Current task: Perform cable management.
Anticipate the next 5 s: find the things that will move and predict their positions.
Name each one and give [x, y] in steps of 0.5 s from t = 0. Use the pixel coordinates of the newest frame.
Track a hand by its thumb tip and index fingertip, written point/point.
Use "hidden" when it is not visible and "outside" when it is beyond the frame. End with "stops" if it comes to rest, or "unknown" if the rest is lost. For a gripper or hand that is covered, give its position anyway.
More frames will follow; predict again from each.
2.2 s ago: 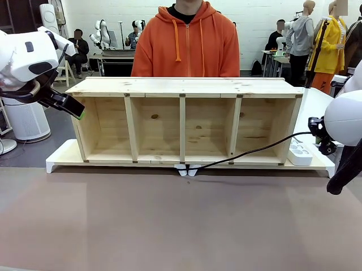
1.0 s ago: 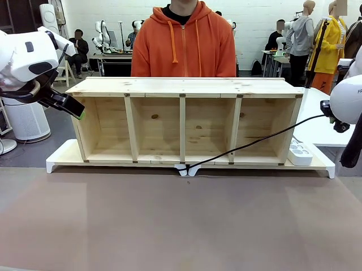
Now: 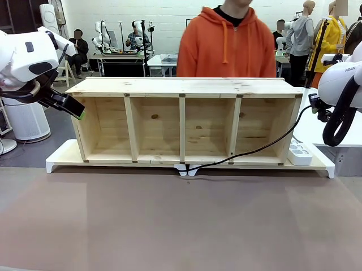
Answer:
black power cable with plug: [267, 146] [267, 146] [267, 146] [266, 146] [266, 147] [267, 149] [270, 156] [272, 167] [277, 181] [285, 194] [287, 194]
human hand: outside outside [311, 107]/[313, 115] [312, 111]/[314, 119] [314, 115]/[315, 122] [320, 119]/[319, 126] [334, 125]/[330, 133] [348, 137]/[345, 147] [356, 146]/[354, 156] outside [357, 123]/[352, 128]

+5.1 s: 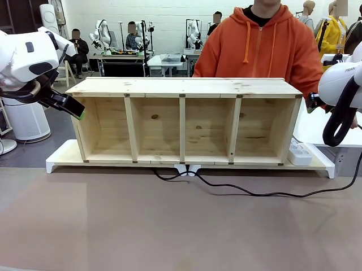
black power cable with plug: [287, 194] [276, 193] [266, 196] [267, 195] stops
human hand: [357, 123]/[352, 128] [339, 117]/[334, 121] [300, 128]/[297, 133] [295, 140]/[298, 145] [294, 143]/[300, 148] stops

